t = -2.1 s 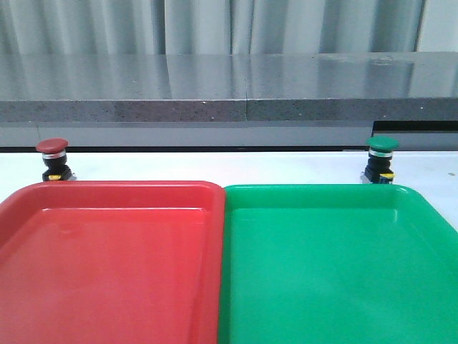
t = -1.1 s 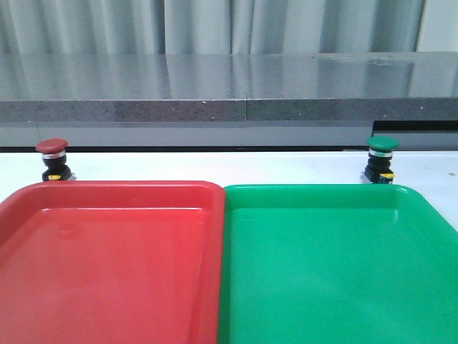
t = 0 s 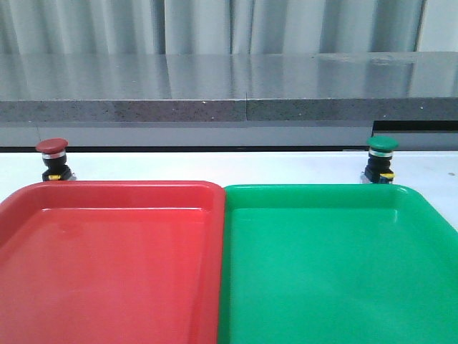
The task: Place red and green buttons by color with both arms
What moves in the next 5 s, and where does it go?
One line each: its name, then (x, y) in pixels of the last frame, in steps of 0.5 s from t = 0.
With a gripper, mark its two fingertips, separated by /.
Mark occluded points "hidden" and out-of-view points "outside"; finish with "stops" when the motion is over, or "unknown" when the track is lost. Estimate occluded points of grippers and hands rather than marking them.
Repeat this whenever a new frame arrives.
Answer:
red push button: (55, 163) (55, 163) (55, 163) (55, 163) (55, 163) (55, 163) (56, 153) (45, 124) (31, 104) (49, 177) (38, 223)
robot's left gripper: outside outside outside (28, 115)/(75, 108) (51, 164)/(94, 157) (58, 174)/(92, 169) (65, 169)/(87, 166) (53, 107)/(77, 103) (32, 104)/(60, 97) (57, 187)/(86, 179) (44, 233)/(76, 225)

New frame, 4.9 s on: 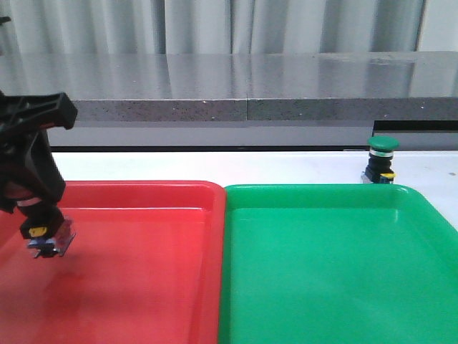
red push button: (40, 219) (30, 245) stops
robot's left gripper: (47, 223)/(78, 215) (35, 253)/(76, 244) (33, 230)/(84, 217) (5, 92)/(14, 89) outside outside outside outside outside stops

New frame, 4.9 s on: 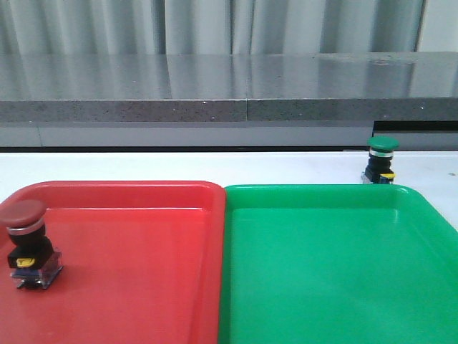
green push button: (380, 163) (380, 163) (380, 163) (380, 163) (380, 163) (380, 163) (380, 163) (381, 162) (391, 117) (378, 83) (349, 118)
robot's right gripper: outside outside outside outside (431, 92)/outside (375, 122)/(423, 125) (356, 155)/(400, 157) (365, 166)/(391, 167) (370, 117)/(397, 118) (382, 48)/(413, 51) (323, 117)/(357, 121)

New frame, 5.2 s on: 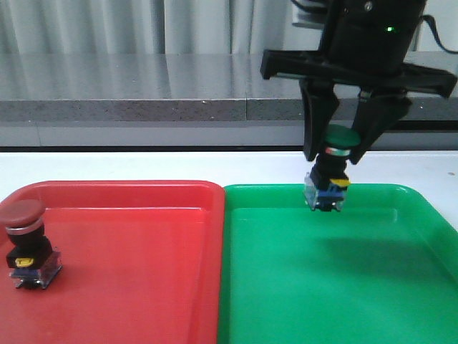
green push button: (331, 168) (328, 205) (324, 206) (326, 220) (325, 224) stops
robot's right gripper: (308, 164)/(343, 167) (304, 206)/(339, 209) (302, 204)/(336, 208) (306, 223)/(340, 226) (294, 225)/(347, 230) (281, 151)/(329, 157) (366, 101)/(366, 101) outside outside outside outside

